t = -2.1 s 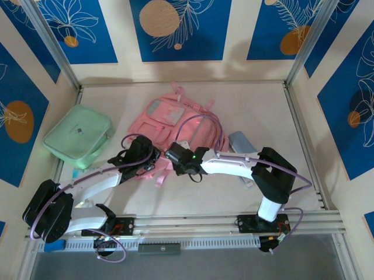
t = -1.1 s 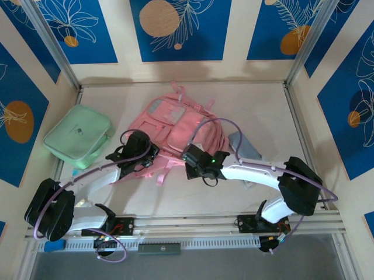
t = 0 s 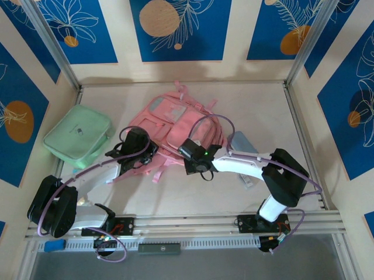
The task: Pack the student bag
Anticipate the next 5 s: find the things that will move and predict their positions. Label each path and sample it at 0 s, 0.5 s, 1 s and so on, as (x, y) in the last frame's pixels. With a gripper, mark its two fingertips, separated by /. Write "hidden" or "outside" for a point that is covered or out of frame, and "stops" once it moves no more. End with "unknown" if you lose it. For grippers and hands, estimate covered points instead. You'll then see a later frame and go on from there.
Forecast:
pink backpack: (176, 131) (175, 127) (179, 127) (179, 128) (178, 129) (176, 132) (174, 135) (174, 136) (174, 136) (175, 136) (186, 135)
blue pencil case: (246, 150) (246, 150) (246, 150) (246, 150) (246, 150) (246, 150) (246, 150) (246, 150) (246, 150) (247, 151) (252, 158)
robot's left gripper: (157, 148)/(157, 147) (153, 138)/(153, 137) (149, 143)/(156, 135) (164, 164)/(169, 155) (168, 158)/(168, 157) (150, 153)/(151, 152) (147, 162)/(154, 152) (155, 175)/(161, 164) (157, 167)/(157, 166) (146, 161)/(146, 160) (142, 149)/(146, 145)
robot's right gripper: (194, 164)/(195, 164) (198, 164)/(198, 164) (185, 168)/(186, 168) (182, 170)/(182, 170) (181, 170)/(181, 170) (193, 172)/(193, 172) (183, 175)/(183, 175) (181, 177)/(181, 177) (181, 176)/(181, 176) (195, 170)/(195, 170) (185, 175)/(185, 175)

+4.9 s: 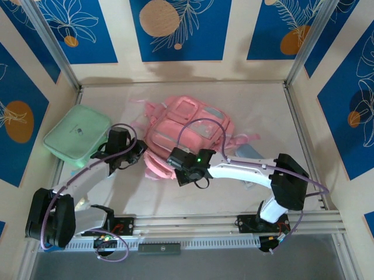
pink backpack: (186, 135) (185, 136) (185, 136) (181, 137) (175, 140) (173, 141) (172, 141) (171, 141) (171, 141) (167, 140) (171, 132)
blue pencil case: (251, 156) (255, 164) stops
robot's left gripper: (145, 148)/(146, 147) (146, 166)/(153, 157) (158, 172)/(164, 164) (148, 164)/(148, 163) (134, 166)/(134, 165) (130, 167)/(136, 161) (141, 166)/(149, 162) (161, 167)/(170, 164) (158, 168)/(168, 164) (153, 168)/(163, 164) (149, 147)/(160, 142)
robot's right gripper: (186, 175)/(186, 175) (183, 175)/(183, 175) (182, 175)/(182, 175) (184, 173)/(185, 173) (204, 168)/(204, 168) (195, 173)/(199, 172) (201, 155)/(211, 156) (197, 149)/(207, 154) (197, 148)/(203, 151) (197, 147)/(197, 147) (196, 141)/(196, 141)

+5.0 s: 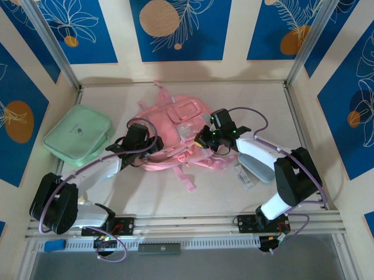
robot's left gripper: (149, 147)/(160, 143) (167, 154)/(179, 153) (184, 158)/(193, 158) (184, 154)/(192, 153) (173, 157)/(180, 155) (168, 164)/(174, 162) (167, 170)/(173, 168) (167, 166)/(175, 163) (181, 160)/(190, 159) (183, 157)/(191, 156) (182, 156)/(188, 156)
robot's right gripper: (196, 141)/(196, 141) (196, 145)/(196, 146) (196, 144)/(196, 144) (197, 142)/(197, 142) (194, 149)/(199, 155) (189, 150)/(196, 156) (193, 152)/(193, 152) (194, 150)/(194, 150) stops

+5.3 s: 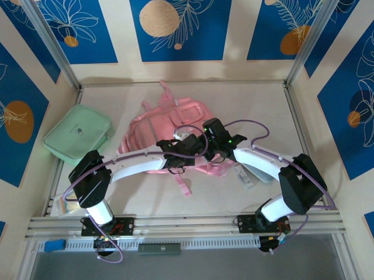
pink backpack: (168, 136) (169, 136) (172, 135) (174, 133) (174, 132) (174, 130) (174, 129) (174, 129) (175, 129) (177, 131) (179, 131)
blue pencil case: (256, 166) (256, 166) (259, 164) (261, 163) (261, 163) (263, 162) stops
robot's left gripper: (183, 156)/(186, 156) (182, 154)/(184, 154) (178, 157)/(179, 157) (173, 158)/(174, 158) (175, 158)/(176, 158) (171, 157)/(172, 157) (168, 159)/(169, 159) (168, 160)/(169, 160) (166, 159)/(168, 159) (160, 164)/(160, 164) (170, 160)/(171, 161)
robot's right gripper: (194, 148)/(194, 148) (195, 146)/(195, 146) (199, 145)/(199, 145) (200, 136)/(202, 138) (187, 147)/(195, 155) (186, 145)/(187, 146) (198, 135)/(201, 137) (176, 148)/(186, 156) (179, 149)/(180, 150) (205, 134)/(205, 134) (198, 139)/(203, 142)

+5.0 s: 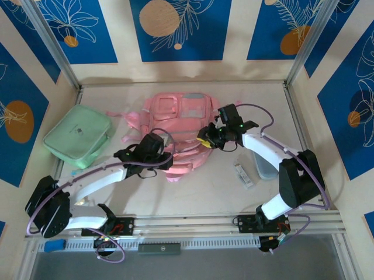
robot's left gripper: (170, 160)/(171, 160) (170, 156)/(170, 156) (169, 162)/(170, 162) (168, 158)/(172, 158) (167, 155)/(174, 157) (171, 147)/(180, 149) (177, 148)/(177, 148) (169, 153)/(169, 153) (174, 156)/(175, 156) (174, 155)/(175, 155) (155, 151)/(155, 151)
robot's right gripper: (198, 139)/(203, 142) (184, 148)/(194, 154) (182, 142)/(191, 148) (187, 143)/(188, 144) (188, 138)/(188, 138) (188, 137)/(188, 137) (188, 137)/(188, 137) (201, 130)/(202, 131) (188, 140)/(197, 147) (185, 144)/(187, 145) (194, 140)/(194, 140)

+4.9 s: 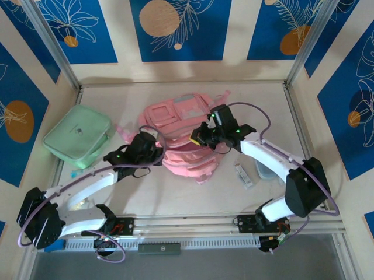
blue pencil case: (265, 160) (265, 160) (265, 160) (265, 160) (265, 160) (262, 157) (252, 142) (250, 140) (249, 138) (249, 136) (248, 134)
robot's left gripper: (160, 152)/(160, 152) (145, 145)/(146, 145) (146, 155)/(154, 153) (165, 172)/(175, 172) (184, 168)/(196, 169) (189, 165)/(206, 168) (186, 162)/(204, 165) (185, 162)/(204, 165) (182, 162)/(201, 165) (179, 160)/(198, 162) (172, 155)/(192, 160)
robot's right gripper: (192, 138)/(192, 138) (188, 148)/(188, 148) (192, 151)/(205, 155) (241, 142)/(259, 155) (270, 149)/(283, 168) (261, 159)/(273, 177) (241, 144)/(256, 158) (241, 146)/(257, 157) (240, 143)/(258, 151) (239, 143)/(254, 150) (238, 138)/(252, 145)

